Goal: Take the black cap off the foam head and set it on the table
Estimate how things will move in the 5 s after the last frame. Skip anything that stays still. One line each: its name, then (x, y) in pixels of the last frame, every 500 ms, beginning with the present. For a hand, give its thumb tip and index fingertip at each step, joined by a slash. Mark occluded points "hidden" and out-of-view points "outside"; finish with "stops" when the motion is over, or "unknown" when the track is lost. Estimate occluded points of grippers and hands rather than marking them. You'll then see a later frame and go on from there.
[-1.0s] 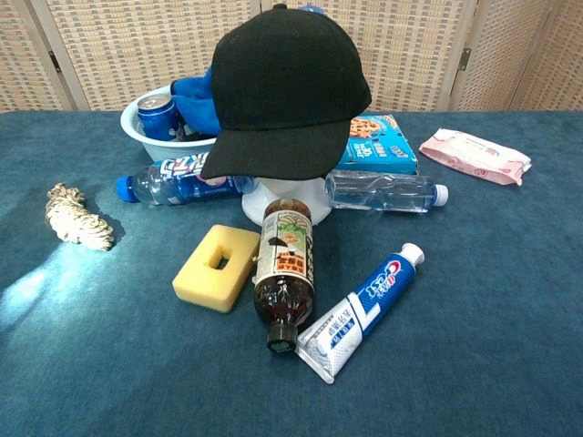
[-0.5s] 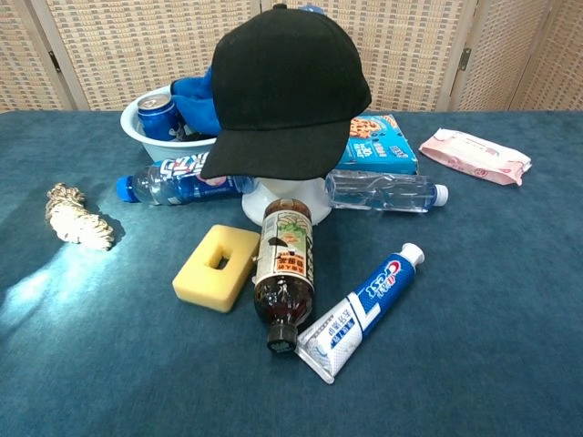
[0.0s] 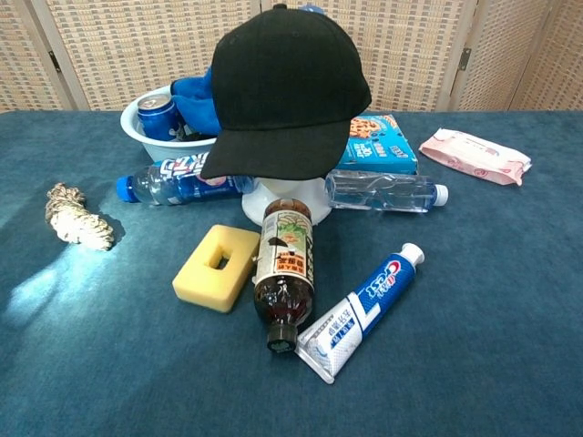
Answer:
black baseball cap: (286, 96) (286, 96) (286, 96) (286, 96) (286, 96) (283, 89) (281, 75) (274, 66) (263, 46) (264, 22) (250, 6)
right robot hand: outside (571, 191)/(512, 111) (459, 188)/(412, 121) (388, 195)/(349, 139) (341, 196)/(304, 144) (305, 173)/(274, 135) (286, 128)/(261, 110) (267, 55)/(245, 42) outside outside outside

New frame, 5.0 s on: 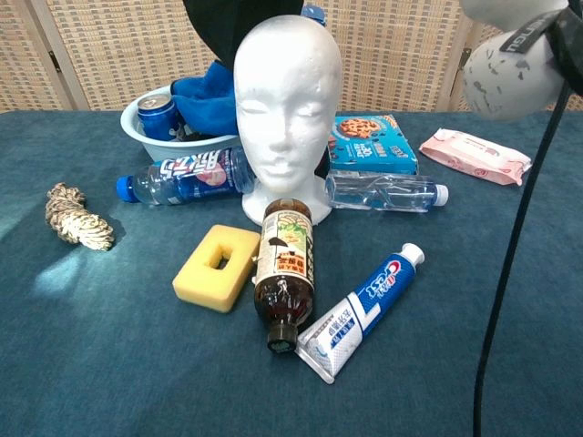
black baseball cap: (249, 5) (305, 2) (378, 25) (413, 52) (400, 75) (402, 95) (426, 108) (447, 150) (465, 180) (477, 196) (475, 195)
right robot hand: outside outside outside outside outside (436, 0)/(419, 0) (497, 15)/(481, 11) (533, 92)/(518, 88) (557, 185)/(528, 123) (581, 193)/(550, 114) outside

